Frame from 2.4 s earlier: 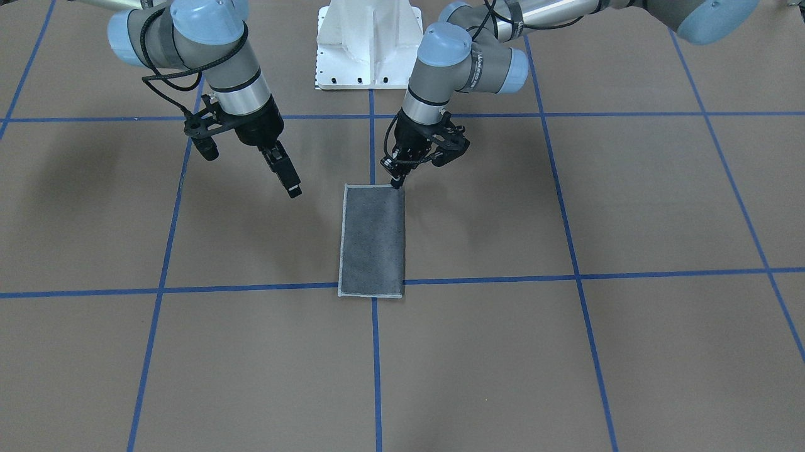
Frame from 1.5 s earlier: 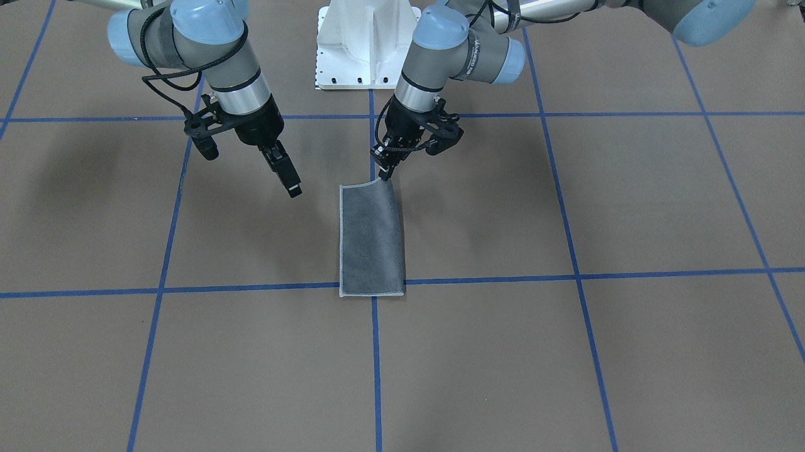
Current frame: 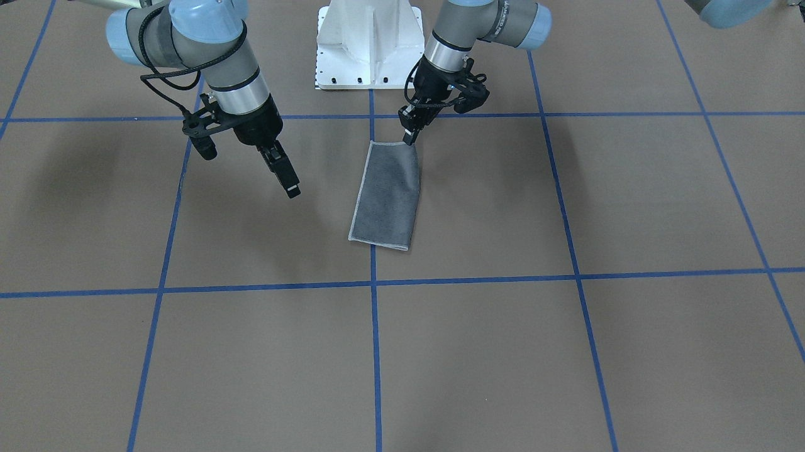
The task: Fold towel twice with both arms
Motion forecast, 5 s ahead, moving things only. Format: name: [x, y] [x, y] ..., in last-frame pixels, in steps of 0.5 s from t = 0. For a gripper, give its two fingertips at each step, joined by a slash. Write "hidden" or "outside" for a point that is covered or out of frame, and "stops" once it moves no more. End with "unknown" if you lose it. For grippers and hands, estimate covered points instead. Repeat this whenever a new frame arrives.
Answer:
grey towel with pink underside: [386, 196] [385, 205] [384, 215] [380, 232] [378, 236] stops
robot's left gripper: [407, 144]/[407, 144] [387, 166]/[387, 167] [390, 200]/[390, 200] [381, 225]/[380, 225] [367, 227]/[367, 227] [359, 238]/[359, 238] [367, 255]/[367, 255] [380, 255]/[358, 267] [387, 236]/[355, 252] [423, 216]/[394, 231] [452, 210]/[426, 226]
robot's right gripper: [295, 196]/[278, 169] [285, 203]/[268, 176] [284, 204]/[266, 178] [283, 205]/[265, 178] [282, 205]/[265, 178] [278, 206]/[260, 179] [277, 206]/[259, 179] [279, 206]/[261, 179] [292, 211]/[273, 184] [314, 235]/[295, 211] [345, 257]/[319, 242]

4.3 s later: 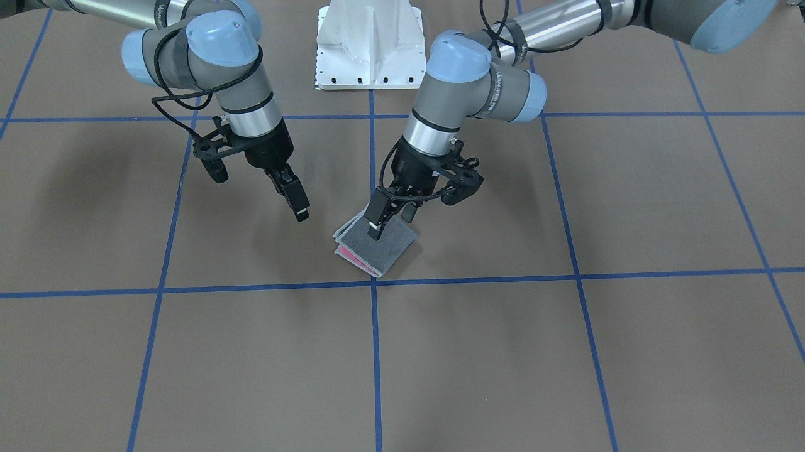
robot's left gripper: [409, 221]/[379, 235] [447, 212]/[420, 228] [454, 209]/[428, 225] stops
robot's right gripper: [307, 225]/[289, 199] [334, 251]/[310, 233] [355, 266]/[332, 258] [351, 268]/[333, 262] [347, 263]/[331, 257] [345, 262]/[328, 255] [348, 259]/[331, 252] [349, 258]/[332, 251] [347, 258]/[334, 252] stops

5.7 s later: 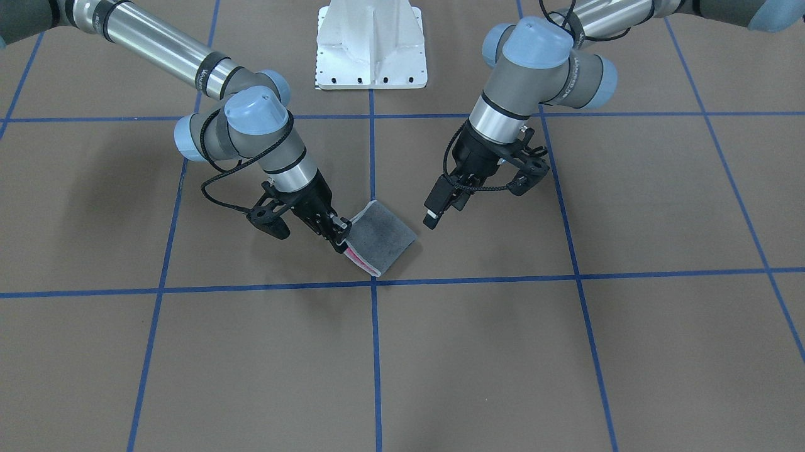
robot's right gripper: [344, 252]/[343, 252] [346, 246]/[345, 246] [342, 237]/[342, 237] [347, 235]/[346, 235] [353, 237]/[336, 231] [355, 232]/[325, 221] [360, 227]/[331, 216] [352, 228]/[339, 223] [345, 228]/[344, 227] [343, 230]/[343, 230] [340, 234]/[340, 234]

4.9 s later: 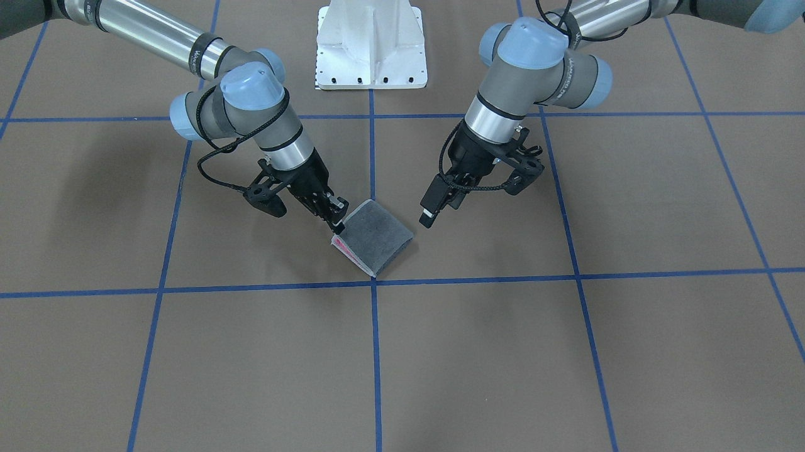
robot's left gripper: [451, 209]/[425, 225] [449, 212]/[423, 229] [421, 232]/[394, 252] [406, 240]/[382, 257] [386, 250]/[384, 251] [387, 251]/[387, 251] [397, 253]/[397, 253] [406, 252]/[406, 252] [409, 250]/[409, 250] [401, 245]/[401, 245] [404, 244]/[404, 244]

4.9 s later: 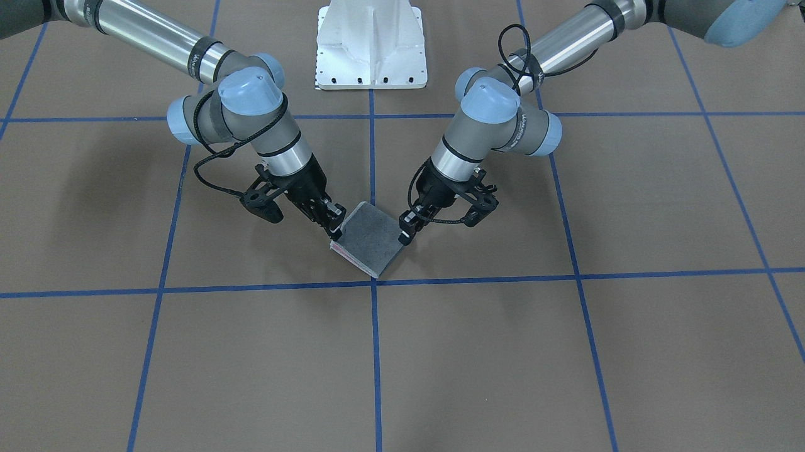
robot's left gripper: [402, 243]/[402, 243] [406, 245]/[406, 245] [408, 244]/[408, 244] [406, 243]/[406, 243] [420, 243]/[420, 243] [469, 232]/[469, 232] [554, 219]/[537, 228] [660, 215]/[627, 221] [757, 206]/[708, 204] outside/[770, 169] outside/[786, 147]
robot's right gripper: [338, 239]/[338, 239] [338, 239]/[338, 239] [338, 239]/[337, 239] [345, 242]/[323, 233] [331, 243]/[302, 230] [290, 253]/[261, 239] [231, 267]/[197, 255] [132, 272]/[88, 267] [21, 263]/outside outside outside

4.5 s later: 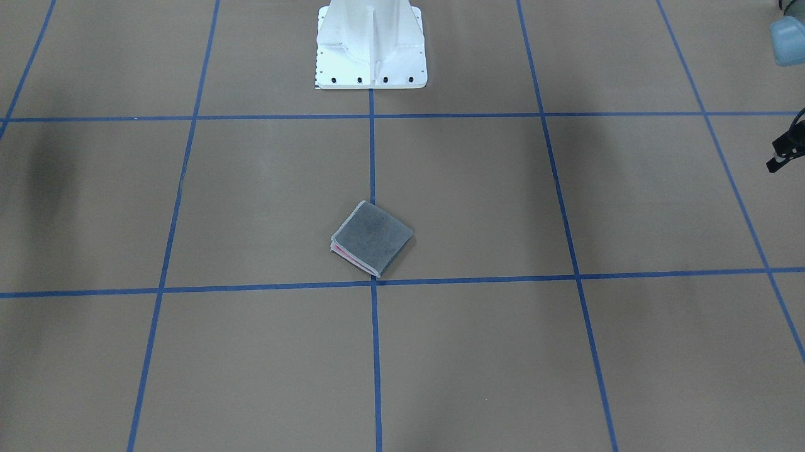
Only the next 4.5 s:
robot's left gripper: outside/[769, 171] outside/[785, 148] outside/[793, 139] outside/[794, 141] outside/[797, 139] outside/[799, 138] outside/[803, 138] outside/[804, 139] outside outside

